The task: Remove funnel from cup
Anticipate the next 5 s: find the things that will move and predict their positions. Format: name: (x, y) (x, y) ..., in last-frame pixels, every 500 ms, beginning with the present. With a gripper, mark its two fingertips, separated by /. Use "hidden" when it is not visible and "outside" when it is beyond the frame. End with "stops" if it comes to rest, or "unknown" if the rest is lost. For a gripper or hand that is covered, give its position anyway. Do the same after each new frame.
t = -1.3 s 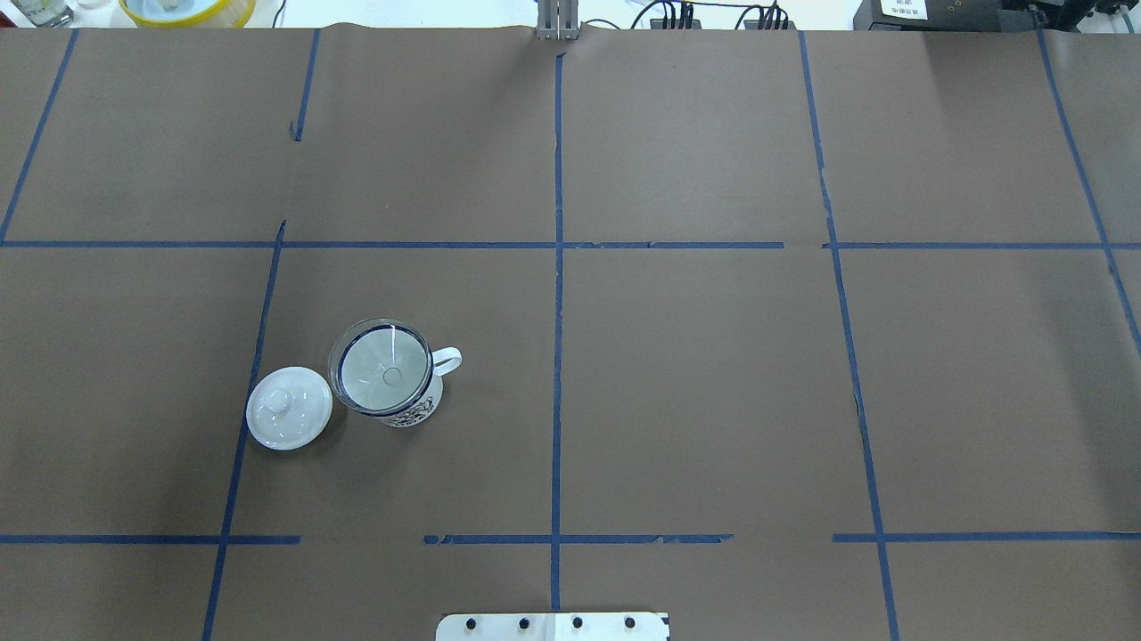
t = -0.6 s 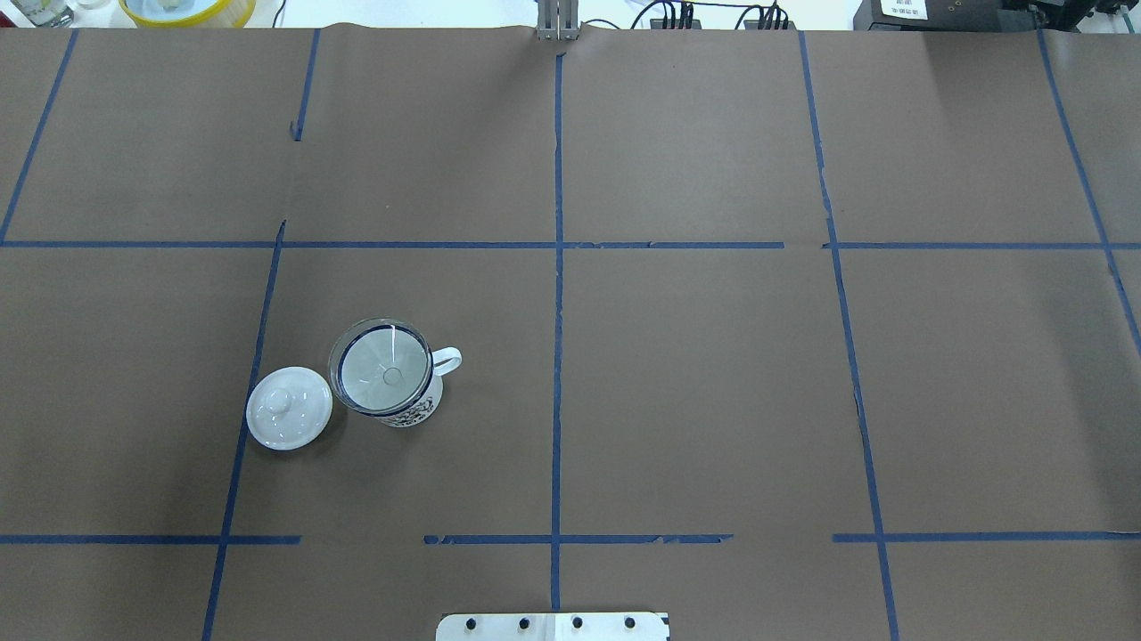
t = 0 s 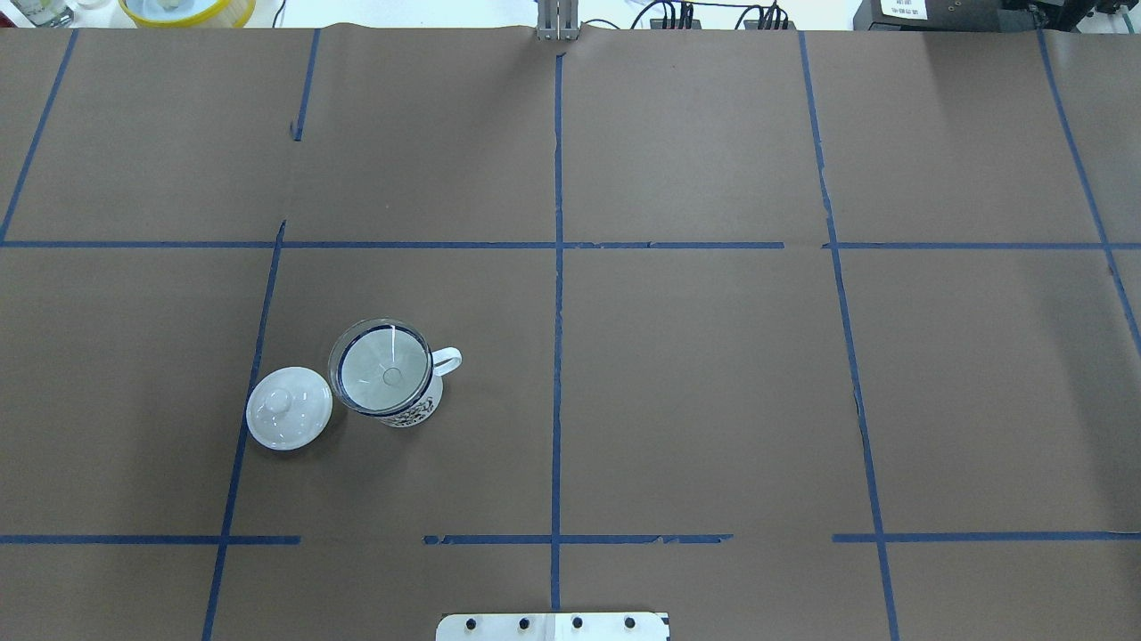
clear glass funnel: (380, 369) (380, 369) (380, 369) (380, 369) (380, 369) (380, 369) (380, 369) (378, 367) (365, 357) (336, 280) (374, 185)
robot's left gripper: outside outside (48, 122)/(108, 126) (255, 194)/(325, 185) (350, 276)/(426, 267) (383, 335)/(453, 329) (395, 348)/(451, 344) (419, 352)/(424, 352) (416, 351)/(420, 351) (384, 266)/(387, 265) (409, 136)/(411, 134)

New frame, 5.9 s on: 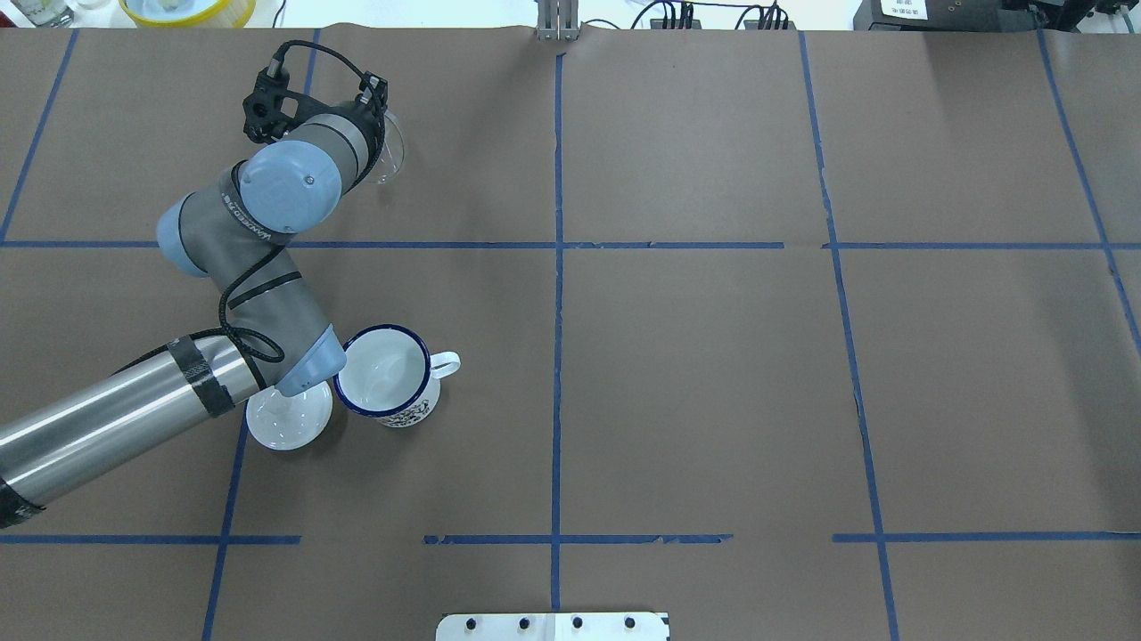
robot's left gripper: (377, 108)/(378, 106) (378, 121)/(383, 110) (367, 125)/(393, 81) (296, 179)/(348, 143) (172, 253)/(247, 235) (187, 324)/(264, 325) (235, 367)/(303, 372) (246, 386)/(306, 392) (254, 393)/(307, 399) (258, 396)/(307, 401) (262, 397)/(302, 402)

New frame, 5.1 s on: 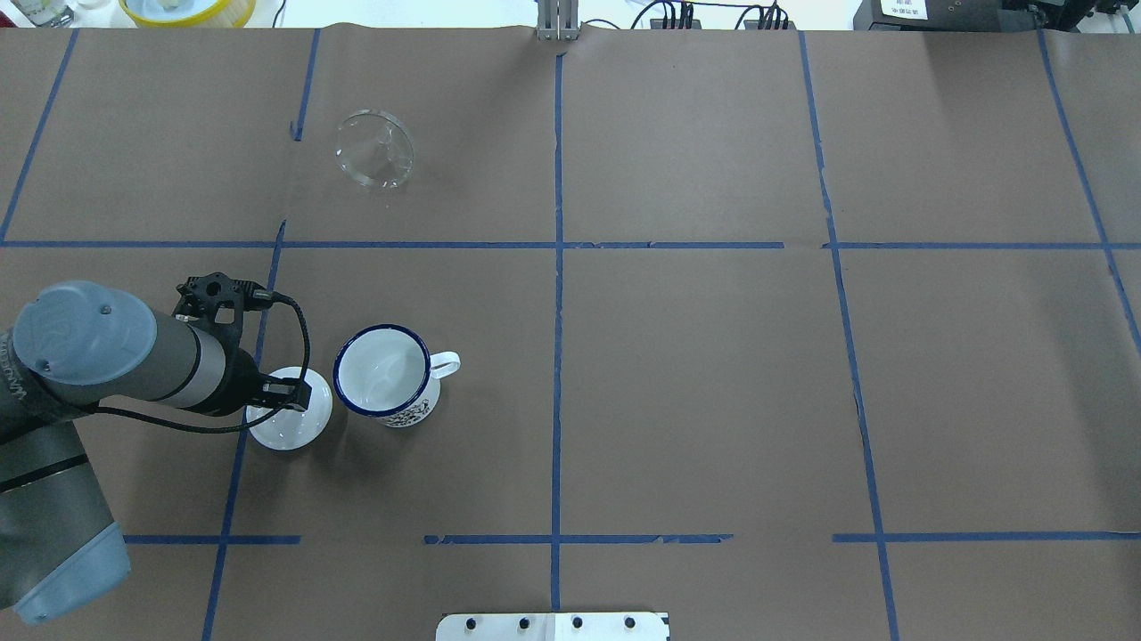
white round lid: (289, 408) (289, 407) (289, 404) (279, 374) (297, 344) (357, 329) (371, 344) (377, 358) (378, 361) (382, 372) (382, 374)
robot's left gripper: (261, 398)/(301, 402) (263, 398)/(298, 402) (266, 397)/(291, 399) (218, 371)/(246, 373) (293, 324)/(323, 325) (333, 317)/(362, 316) (349, 332)/(377, 331) (355, 347)/(383, 346) (356, 354)/(385, 353) (359, 363)/(388, 362) (359, 364)/(387, 364)

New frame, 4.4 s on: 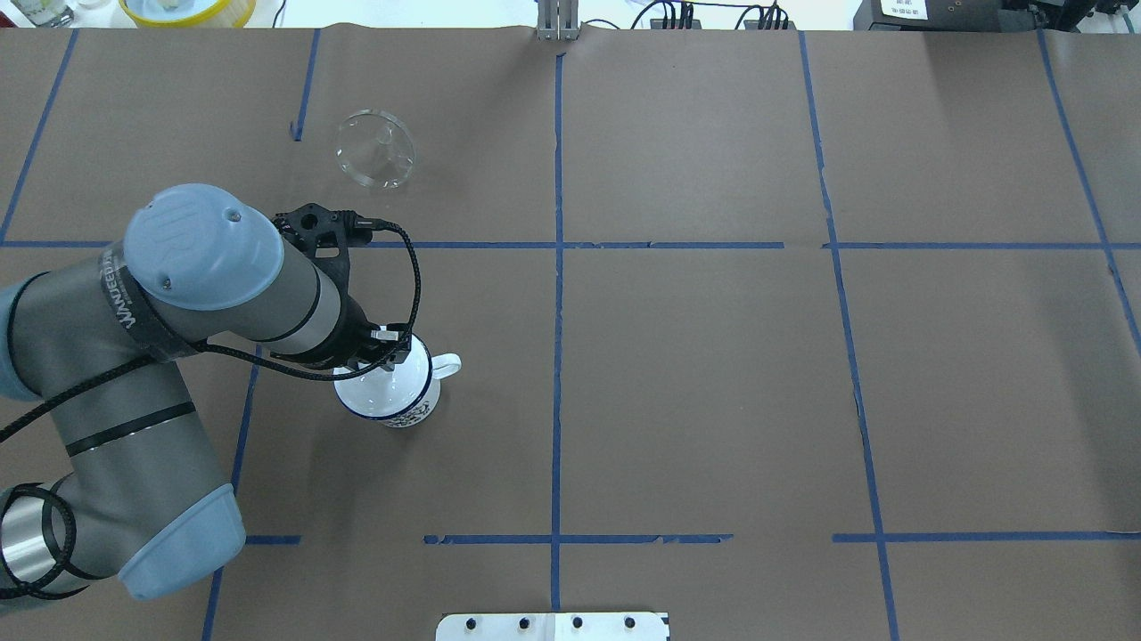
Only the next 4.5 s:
robot's left gripper: (359, 362)/(387, 362) (359, 364)/(387, 363) (348, 364)/(395, 364) (310, 317)/(388, 319) (148, 209)/(224, 229) outside outside outside stops

